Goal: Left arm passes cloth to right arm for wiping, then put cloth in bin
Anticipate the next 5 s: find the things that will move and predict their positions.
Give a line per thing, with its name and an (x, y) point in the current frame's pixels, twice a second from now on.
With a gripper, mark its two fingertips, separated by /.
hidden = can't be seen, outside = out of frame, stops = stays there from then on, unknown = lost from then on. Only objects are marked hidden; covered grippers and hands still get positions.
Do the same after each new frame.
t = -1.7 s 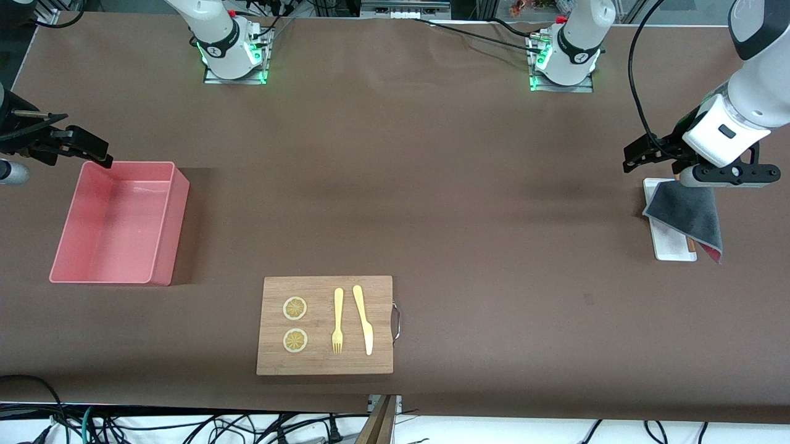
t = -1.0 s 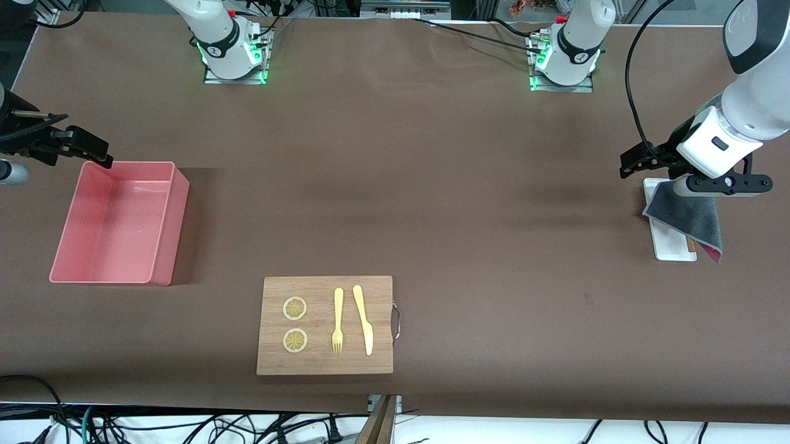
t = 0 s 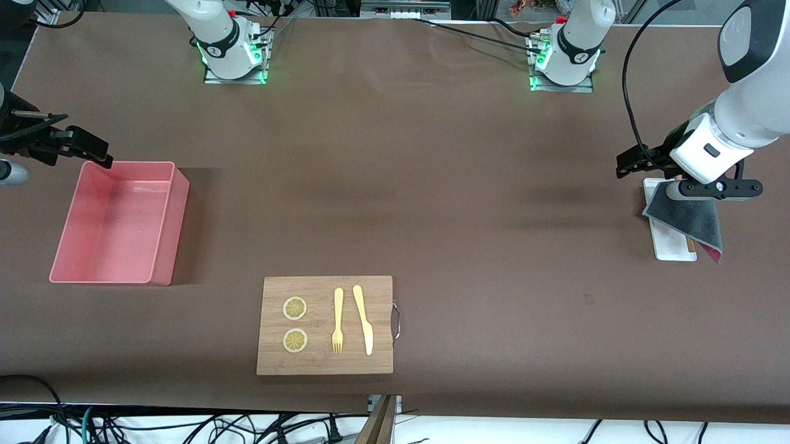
grey and red cloth: (689, 215) (689, 215) (689, 215) (689, 215) (689, 215) (689, 215) (689, 215) (689, 215) (690, 215) (690, 214) (642, 210)
robot's left gripper: (619, 173)/(663, 174) (625, 169)/(672, 169) (622, 167)/(668, 170) (627, 180)/(664, 183) (633, 191)/(663, 191) (641, 199)/(668, 198) (656, 200)/(671, 200) (663, 200)/(665, 200) (664, 201)/(665, 201) (662, 202)/(662, 202) (619, 193)/(620, 193)
robot's right gripper: (57, 161)/(108, 164) (57, 161)/(107, 164) (56, 161)/(107, 164) (56, 162)/(107, 165) (56, 162)/(106, 165) (55, 162)/(106, 165) (55, 163)/(106, 165) (54, 165)/(105, 168) (55, 166)/(105, 169) (53, 171)/(104, 174) (87, 182)/(133, 186)

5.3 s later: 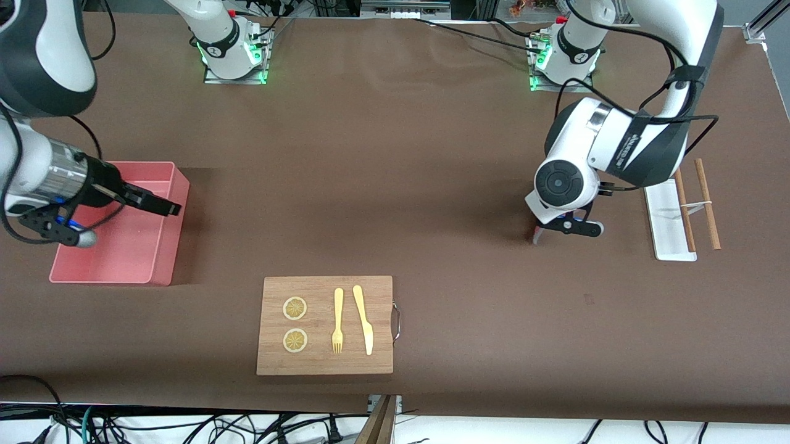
grey and red cloth: (564, 207) (498, 209) (438, 212) (398, 218) (373, 219) (368, 214) (363, 209) (359, 206) (357, 206) (336, 190) (334, 196)
robot's left gripper: (584, 185)/(585, 185) (517, 179)/(518, 179) (437, 189)/(438, 189) (377, 194)/(377, 194) (363, 193)/(364, 192) (352, 182)/(352, 182) (348, 181)/(349, 181) (349, 182)/(349, 182) (349, 184)/(351, 183) (362, 198)/(381, 184) (437, 205)/(469, 190)
robot's right gripper: (142, 195)/(175, 209) (224, 211)/(248, 236) (282, 224)/(300, 254) (313, 227)/(329, 257) (333, 223)/(348, 253) (338, 214)/(354, 243) (347, 205)/(358, 223) (353, 210)/(353, 210) (350, 205)/(350, 205) (338, 189)/(338, 189) (328, 187)/(328, 187)

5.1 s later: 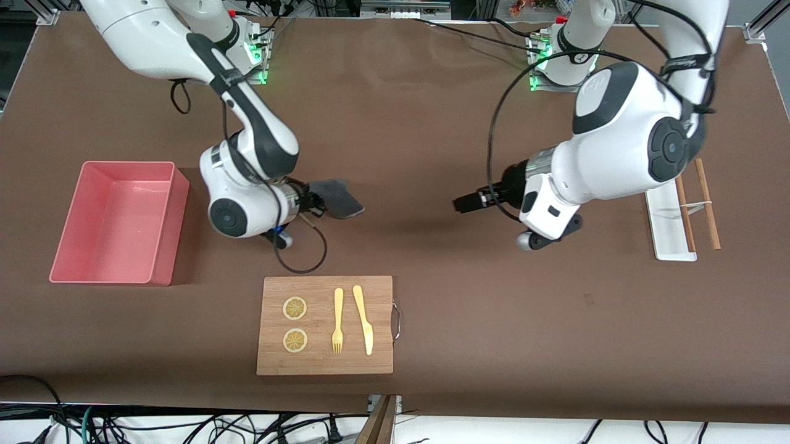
grey and red cloth: (334, 199) (293, 211) (241, 216) (236, 218) (260, 219) (294, 223) (285, 225) (221, 212) (156, 199) (130, 203) (136, 212)
robot's left gripper: (455, 204)/(489, 192) (546, 208)/(587, 209) (614, 201)/(663, 207) (654, 180)/(707, 186) (641, 158)/(693, 165) (650, 157)/(701, 162) (643, 153)/(693, 158) (640, 149)/(689, 155) (637, 147)/(687, 153) (635, 146)/(685, 153) (630, 146)/(679, 153)
robot's right gripper: (316, 192)/(316, 192) (258, 210)/(258, 210) (204, 216)/(204, 216) (212, 219)/(212, 219) (266, 225)/(266, 225) (306, 225)/(306, 225) (258, 212)/(258, 212) (160, 191)/(160, 191) (80, 178)/(80, 178) (109, 199)/(109, 199) (129, 218)/(132, 218)

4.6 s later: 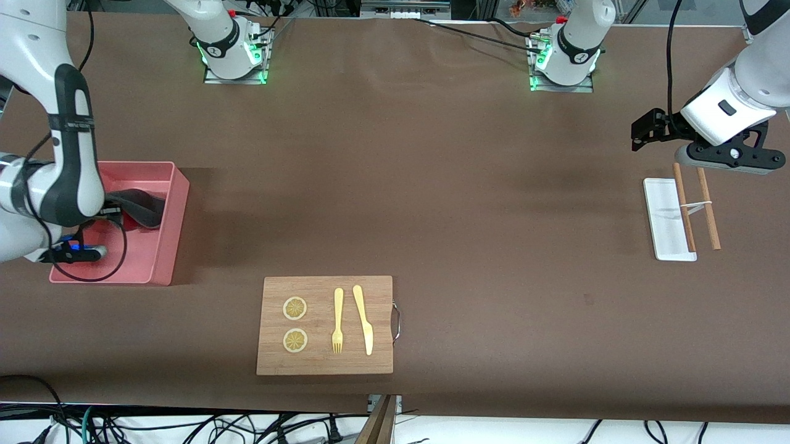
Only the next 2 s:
robot's left gripper: (634, 146)/(684, 153) (631, 144)/(681, 151) (646, 146)/(698, 151) (652, 150)/(706, 158) (651, 150)/(702, 161)
robot's right gripper: (115, 203)/(115, 203) (128, 219)/(137, 219) (80, 217)/(117, 217) (64, 194)/(110, 187) (19, 163)/(71, 157)

